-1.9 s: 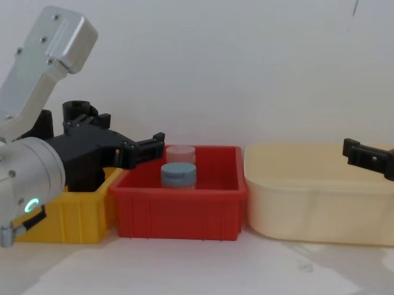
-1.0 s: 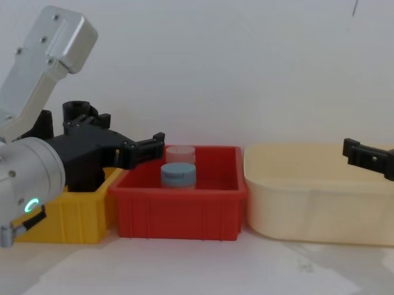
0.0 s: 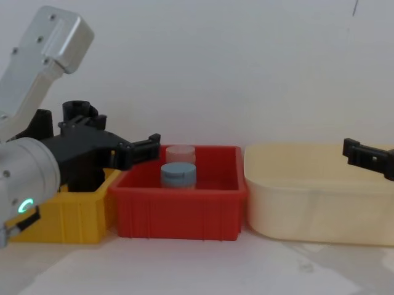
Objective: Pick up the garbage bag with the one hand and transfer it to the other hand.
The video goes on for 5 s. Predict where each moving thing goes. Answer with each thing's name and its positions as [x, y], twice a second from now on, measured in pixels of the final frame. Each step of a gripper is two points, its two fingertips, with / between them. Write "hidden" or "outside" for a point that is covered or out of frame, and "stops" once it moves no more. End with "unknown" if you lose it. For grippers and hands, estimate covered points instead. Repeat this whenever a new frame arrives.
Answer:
black garbage bag roll: [36, 167] [36, 167] [36, 167] [36, 167] [36, 167] [36, 167] [36, 164] [38, 137] [54, 78] [105, 58] [154, 54]
left gripper: [155, 146]/[102, 124] [108, 148]/[59, 127] [61, 151]/[17, 131] [37, 154]/[0, 134] [50, 150]/[3, 130] [57, 145]/[16, 128] [53, 138]/[28, 126] [53, 107]/[30, 97] [66, 42]/[44, 37] [115, 14]/[95, 12] [164, 6]/[148, 4]
right gripper: [347, 148]/[393, 139] [347, 148]/[393, 139] [347, 148]/[393, 139] [347, 148]/[393, 139] [347, 148]/[393, 139] [347, 148]/[393, 139] [347, 148]/[393, 139] [347, 148]/[393, 139] [345, 147]/[393, 138] [335, 143]/[388, 134] [305, 129]/[359, 121]

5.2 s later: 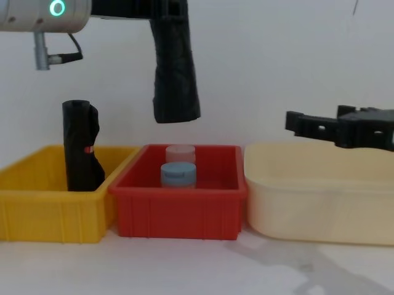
black garbage bag roll: [173, 57] [198, 57] [213, 60] [224, 63] [234, 62] [241, 61] [245, 62] [246, 63] [249, 62] [252, 62] [256, 61]
left gripper: [184, 7]/[169, 6] [210, 4]/[197, 4] [227, 6]/[215, 7] [240, 9]/[228, 10] [250, 8]/[239, 10] [259, 5]/[247, 8] [265, 4]/[254, 9] [267, 4]/[255, 9] [267, 4]/[255, 9] [269, 3]/[253, 10] [272, 2]/[249, 12]
right gripper: [289, 121]/[340, 114] [255, 122]/[304, 122] [237, 122]/[282, 121] [225, 117]/[267, 115] [218, 110]/[256, 109] [214, 109]/[245, 110] [219, 119]/[238, 114] [221, 121]/[235, 115] [230, 121]/[232, 116] [235, 120]/[232, 116] [238, 119]/[235, 114]

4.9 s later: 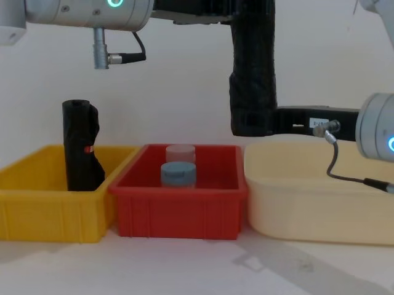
black garbage bag roll: [254, 61] [267, 58] [289, 60] [290, 149] [293, 186] stops
left gripper: [272, 2]/[251, 12] [272, 2]/[241, 12] [247, 2]/[212, 9] [189, 10]/[155, 14] [149, 18]/[115, 17] [136, 25]/[101, 19] [144, 46]/[105, 39] [154, 65]/[110, 58] [158, 75]/[111, 66] [162, 85]/[112, 75] [163, 88]/[113, 77]
right gripper: [236, 120]/[233, 116] [246, 111]/[243, 108] [268, 111]/[265, 108] [290, 124]/[309, 124] [306, 125]/[338, 125] [312, 103]/[357, 101] [300, 80]/[352, 74] [284, 75]/[337, 66] [273, 78]/[326, 68] [261, 81]/[314, 69] [258, 82]/[311, 69]

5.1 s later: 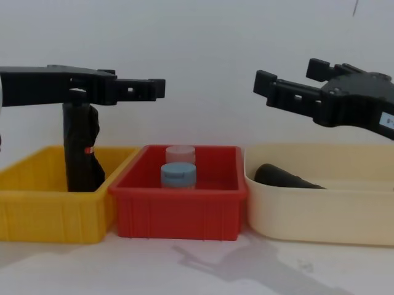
left gripper: [163, 88]/[113, 77] [163, 88]/[113, 77] [163, 88]/[113, 77] [159, 93]/[109, 82] [136, 116]/[86, 106] [114, 139]/[63, 129] [104, 148]/[51, 137] [98, 153]/[41, 141] [92, 158]/[34, 144] stops
right gripper: [257, 82]/[311, 69] [240, 53]/[293, 44] [182, 36]/[232, 30] [124, 25]/[172, 21] [111, 26]/[158, 22] [99, 27]/[144, 23] [104, 46]/[145, 40] [114, 69]/[150, 61] [123, 92]/[156, 83] [132, 119]/[163, 109] [142, 146]/[172, 134]

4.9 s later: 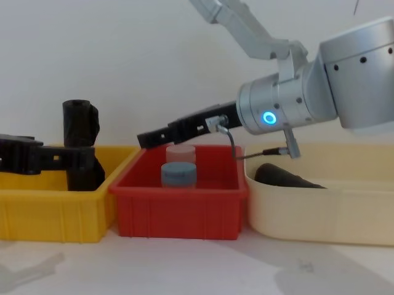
toothpick jar with blue lid: [179, 192] [179, 192] [179, 192] [181, 190] [178, 180] [175, 145] [210, 104] [259, 128] [274, 179] [276, 190] [276, 190]
left gripper: [92, 159]/[34, 144] [92, 159]/[34, 144] [92, 159]/[34, 144] [92, 159]/[34, 144] [92, 159]/[34, 144] [92, 159]/[34, 144] [92, 159]/[34, 144] [92, 159]/[34, 144] [92, 159]/[34, 144] [97, 150]/[39, 137] [117, 117]/[62, 104]
right gripper: [140, 141]/[170, 130] [152, 164]/[179, 151] [159, 176]/[172, 164] [164, 171]/[170, 162] [161, 159]/[168, 151] [161, 117]/[169, 112] [199, 75]/[204, 71] [246, 56]/[254, 53] [252, 33]/[286, 32] [226, 9]/[269, 11] [182, 7]/[229, 3]

